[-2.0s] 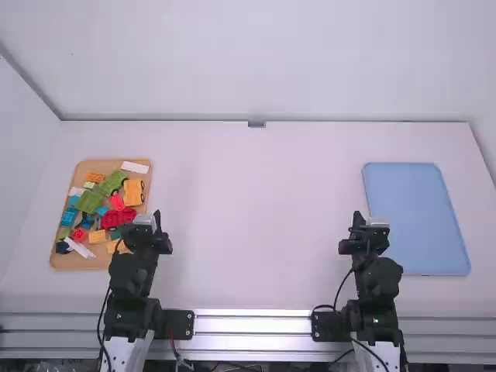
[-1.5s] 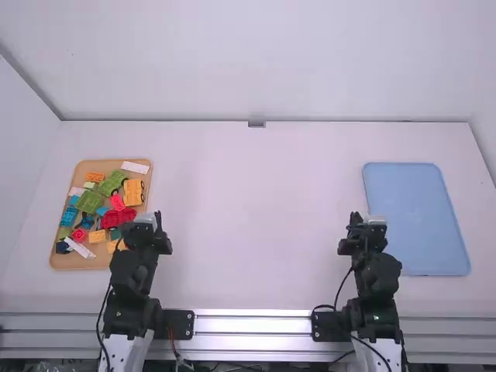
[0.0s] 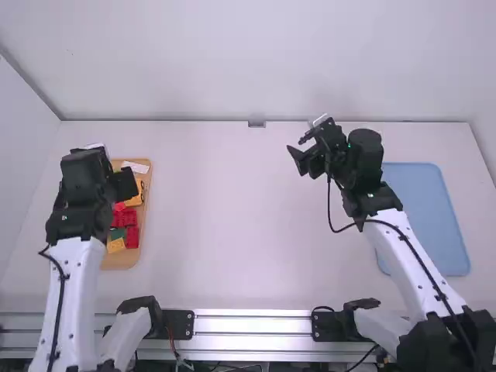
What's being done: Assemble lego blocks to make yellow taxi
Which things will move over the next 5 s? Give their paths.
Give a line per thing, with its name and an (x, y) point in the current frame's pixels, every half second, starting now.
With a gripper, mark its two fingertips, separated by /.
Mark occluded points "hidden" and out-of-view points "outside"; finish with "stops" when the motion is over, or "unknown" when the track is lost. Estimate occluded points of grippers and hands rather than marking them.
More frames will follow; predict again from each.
yellow wheeled lego base: (134, 192) (134, 192) (134, 192) (134, 192) (134, 192) (134, 192) (134, 192) (134, 192) (134, 192) (134, 191) (139, 179)
robot's left gripper: (93, 183)/(126, 174) (81, 175)/(118, 161) (95, 184)/(130, 174) (94, 184)/(126, 174) (80, 194)/(111, 180) (108, 194)/(137, 189) (116, 195)/(137, 192) (122, 197)/(142, 194) stops
robot's right gripper: (288, 146)/(313, 127) (268, 148)/(290, 122) (241, 172)/(252, 139) (214, 175)/(227, 140) (221, 163)/(235, 130) (221, 163)/(235, 130) (223, 161)/(238, 128) (222, 161)/(238, 129) (220, 164)/(235, 132) (222, 165)/(237, 133) (230, 160)/(247, 130)

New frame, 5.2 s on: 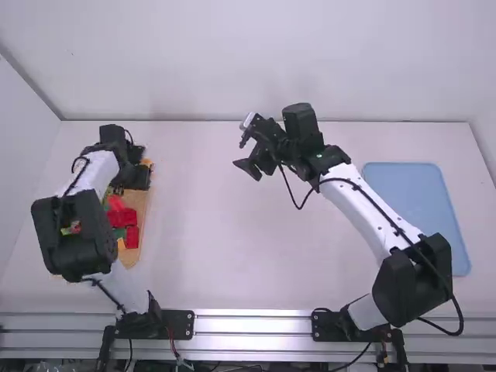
yellow wheeled lego base: (142, 171) (233, 202) (253, 231) (249, 228) stops
robot's left gripper: (131, 183)/(149, 184) (219, 197)/(223, 213) (241, 221)/(240, 238) (235, 214)/(235, 243) (183, 159)/(203, 185) (74, 185)/(109, 169) (68, 227)/(90, 196) (62, 250)/(77, 215) (96, 250)/(108, 222) (111, 258)/(119, 234) (113, 259)/(121, 240)
robot's right gripper: (235, 161)/(252, 132) (265, 179)/(275, 145) (288, 186)/(295, 151) (282, 183)/(288, 146) (257, 175)/(263, 136) (226, 165)/(234, 130) (228, 161)/(238, 127) (229, 160)/(239, 126) (232, 159)/(243, 126) (233, 160)/(243, 126) (234, 163)/(244, 129)

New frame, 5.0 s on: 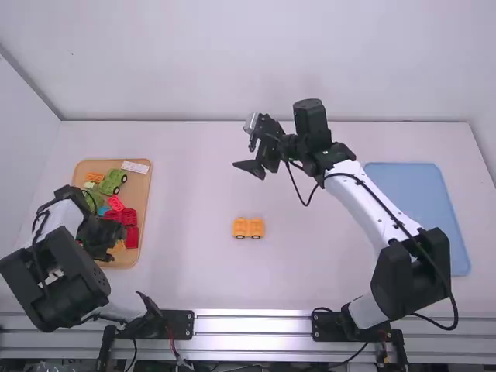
robot's left gripper: (113, 259)/(121, 240) (105, 267)/(114, 247) (102, 266)/(110, 246) (102, 261)/(109, 242) (106, 259)/(112, 240) (111, 257)/(116, 238) (109, 257)/(116, 235) (111, 258)/(117, 235) (113, 256)/(120, 233) (117, 256)/(123, 236) (120, 255)/(124, 239)

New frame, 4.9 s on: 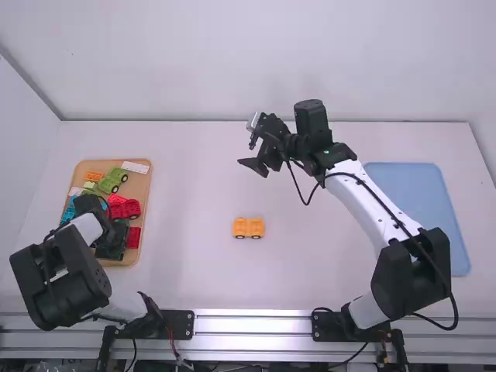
yellow lego brick: hidden hidden hidden hidden hidden (167, 169) (204, 166) (238, 164) (252, 164) (251, 161) (267, 163)
robot's left gripper: (120, 255)/(124, 239) (121, 253)/(124, 241) (121, 253)/(124, 242) (121, 252)/(123, 242) (117, 248)/(122, 240) (128, 185)/(136, 181) (213, 163)/(218, 171) (249, 164)/(250, 173) (254, 165)/(254, 174) (254, 160)/(254, 176) (244, 158)/(255, 177)
robot's right gripper: (239, 160)/(252, 127) (239, 159)/(252, 127) (239, 160)/(252, 128) (242, 159)/(255, 127) (242, 160)/(255, 128) (241, 159)/(254, 127) (254, 167)/(254, 140) (249, 176)/(246, 150) (249, 170)/(248, 153) (248, 166)/(247, 156) (257, 151)/(261, 145)

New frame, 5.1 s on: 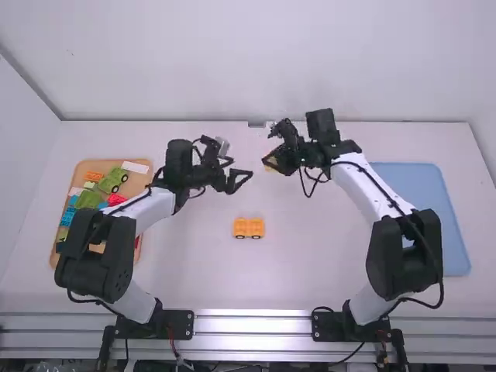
yellow lego brick: (271, 164) (291, 206) (292, 226) (293, 225) (287, 224) stops
robot's left gripper: (235, 159)/(252, 174) (205, 136)/(233, 143) (199, 139)/(228, 143) (198, 140)/(227, 145) (198, 141)/(227, 145) (198, 142)/(227, 146) (198, 141)/(227, 146) (198, 142)/(227, 146) (198, 140)/(227, 144) (188, 149)/(218, 156) (219, 166)/(232, 192)
robot's right gripper: (263, 159)/(269, 154) (283, 200)/(291, 198) (286, 222)/(295, 223) (289, 223)/(298, 225) (284, 220)/(292, 225) (286, 218)/(290, 226) (287, 218)/(290, 226) (284, 211)/(292, 232) (292, 190)/(307, 215) (291, 129)/(325, 123) (285, 150)/(304, 125)

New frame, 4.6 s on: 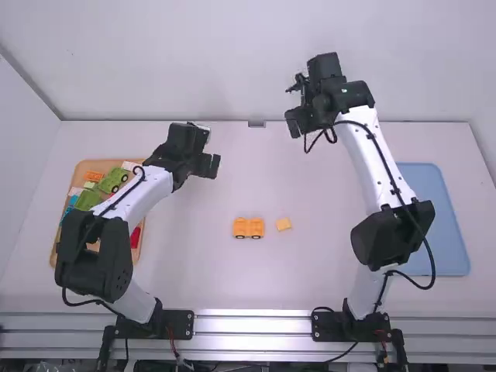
yellow lego brick: (284, 225) (284, 225) (284, 225) (284, 225) (284, 224) (283, 224) (281, 215) (277, 200) (269, 195) (262, 200) (259, 207)
robot's left gripper: (187, 153)/(216, 161) (230, 176)/(236, 205) (245, 199)/(242, 231) (245, 201)/(244, 231) (245, 202)/(245, 232) (245, 202)/(245, 232) (241, 208)/(243, 238) (241, 212)/(243, 241) (242, 210)/(243, 239) (245, 214)/(245, 243) (249, 216)/(248, 245)
robot's right gripper: (293, 126)/(325, 113) (287, 160)/(301, 135) (285, 193)/(287, 166) (284, 226)/(280, 197) (283, 231)/(281, 214) (283, 227)/(281, 218) (285, 223)/(282, 215) (286, 201)/(283, 192) (269, 201)/(268, 192) (261, 206)/(261, 197) (258, 210)/(258, 201)

